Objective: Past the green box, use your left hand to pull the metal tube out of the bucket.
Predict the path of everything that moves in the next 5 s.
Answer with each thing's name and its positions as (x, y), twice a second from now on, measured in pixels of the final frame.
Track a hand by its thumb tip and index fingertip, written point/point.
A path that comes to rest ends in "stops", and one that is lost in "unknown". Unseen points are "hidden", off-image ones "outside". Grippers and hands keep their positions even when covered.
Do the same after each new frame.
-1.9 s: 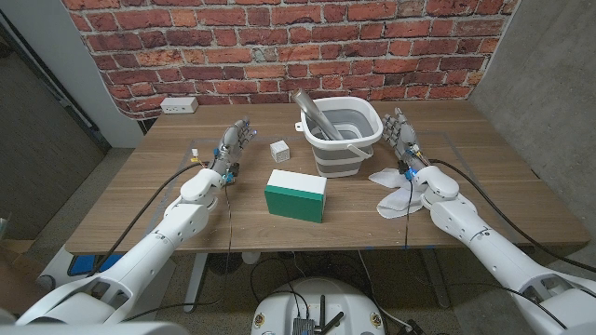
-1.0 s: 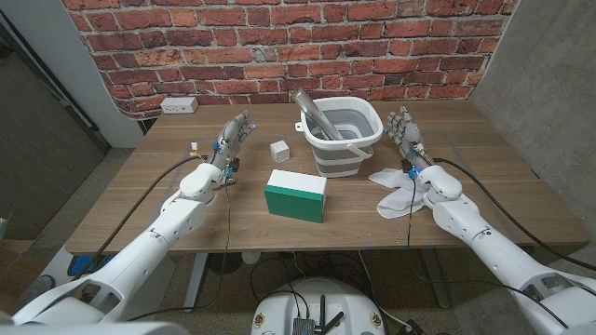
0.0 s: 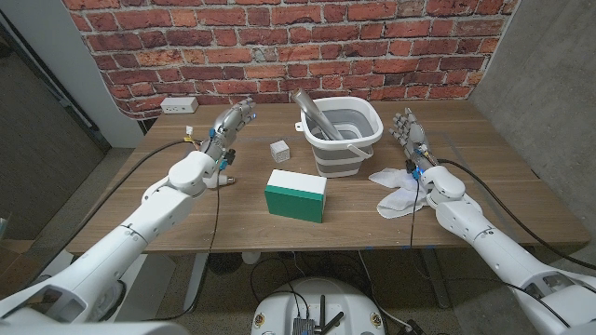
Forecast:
left robot hand: (250, 100)/(253, 104) (261, 97)/(256, 92) (273, 96)/(263, 85) (287, 96)/(275, 82) (296, 100)/(286, 83) (298, 101)/(294, 86) (300, 105)/(299, 90) (302, 108)/(302, 93) (302, 108)/(302, 94) (302, 108)/(304, 95) (302, 108)/(306, 98)
right robot hand: (408, 109)/(397, 115) (409, 110)/(399, 117) (411, 112)/(400, 118) (412, 114)/(401, 119) (412, 114)/(402, 120) (413, 114)/(403, 120) (415, 114)/(404, 120) stops

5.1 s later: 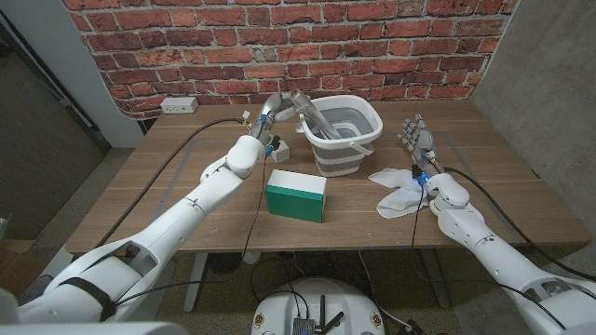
metal tube: (318, 120) (316, 119) (315, 117) (315, 114) (315, 111) (317, 106) (320, 100) (324, 93) (327, 89) (332, 83) (334, 77)
left robot hand: (302, 108)/(306, 99) (303, 106)/(308, 97) (306, 102)/(311, 95) (308, 98)/(315, 93) (312, 93)/(318, 90) (316, 86)/(323, 84) (321, 79)/(328, 77) (326, 72)/(334, 70) (331, 66)/(339, 64) (336, 60)/(344, 58) (339, 53)/(348, 52)

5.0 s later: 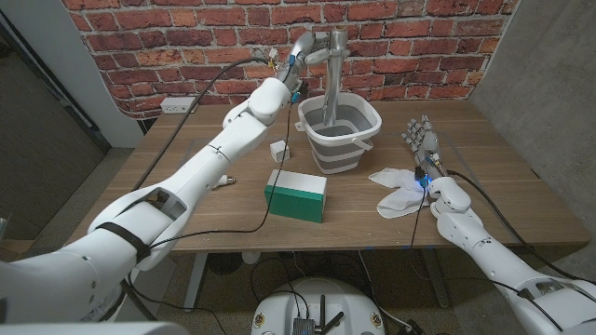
metal tube: (334, 77) (336, 70) (334, 63) (329, 58) (323, 52) (316, 48) (310, 47) (298, 48) (288, 50) (279, 57) (271, 67)
left robot hand: (339, 53)/(348, 52) (341, 44)/(351, 44) (339, 36)/(349, 36) (333, 29)/(345, 29) (328, 21)/(340, 22) (321, 13)/(333, 15) (312, 7)/(324, 8) (298, 3)/(311, 5) (285, 5)/(299, 7) (274, 14)/(288, 15) (263, 28)/(277, 27)
right robot hand: (425, 116)/(413, 121) (424, 115)/(412, 120) (423, 114)/(410, 118) (421, 112)/(408, 117) (419, 110)/(406, 116) (416, 110)/(403, 115) (413, 109)/(401, 114) (412, 107)/(400, 114) stops

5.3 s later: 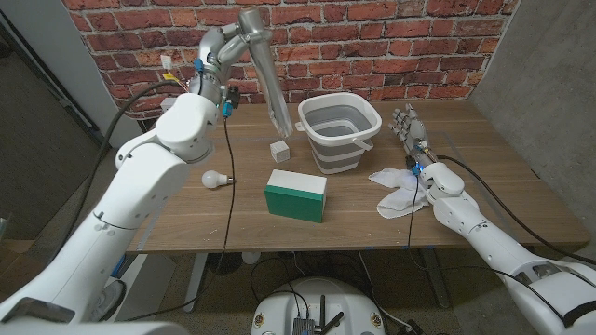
metal tube: (266, 73) (257, 93) (254, 106) (258, 114) (264, 124) (267, 133) (268, 138) (263, 141) (255, 143) (247, 145) (244, 145)
left robot hand: (257, 36)/(271, 34) (244, 59)/(259, 54) (239, 75)/(254, 70) (243, 85)/(256, 80) (249, 97)/(261, 91) (254, 108)/(265, 101) (253, 114)/(265, 108) (246, 121)/(257, 114) (234, 126)/(246, 118) (223, 129)/(235, 120) (220, 130)/(232, 121)
right robot hand: (408, 104)/(397, 111) (406, 106)/(394, 112) (404, 106)/(392, 113) (403, 106)/(391, 113) (402, 107)/(391, 114) (402, 108)/(390, 115) (400, 108)/(388, 115) (398, 108)/(386, 115) (395, 107)/(383, 116) (391, 106)/(381, 116) (389, 107)/(380, 117)

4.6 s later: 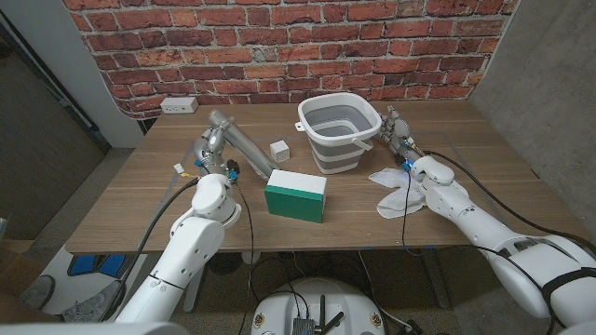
metal tube: (245, 145) (244, 145) (242, 145) (239, 145) (240, 147) (241, 148) (241, 149) (245, 150) (254, 152) (263, 154) (263, 154)
left robot hand: (221, 129)/(233, 120) (220, 130)/(232, 121) (216, 128)/(228, 119) (210, 126)/(222, 118) (209, 126)/(221, 120) (210, 126)/(221, 121) (208, 125)/(219, 122) (212, 120)/(222, 121) (218, 113)/(226, 119) (224, 105)/(231, 117) (231, 101)/(236, 110)

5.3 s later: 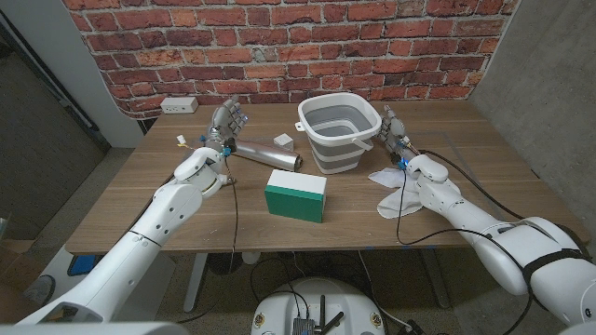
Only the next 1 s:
left robot hand: (235, 98)/(238, 105) (242, 95)/(242, 102) (249, 97)/(247, 104)

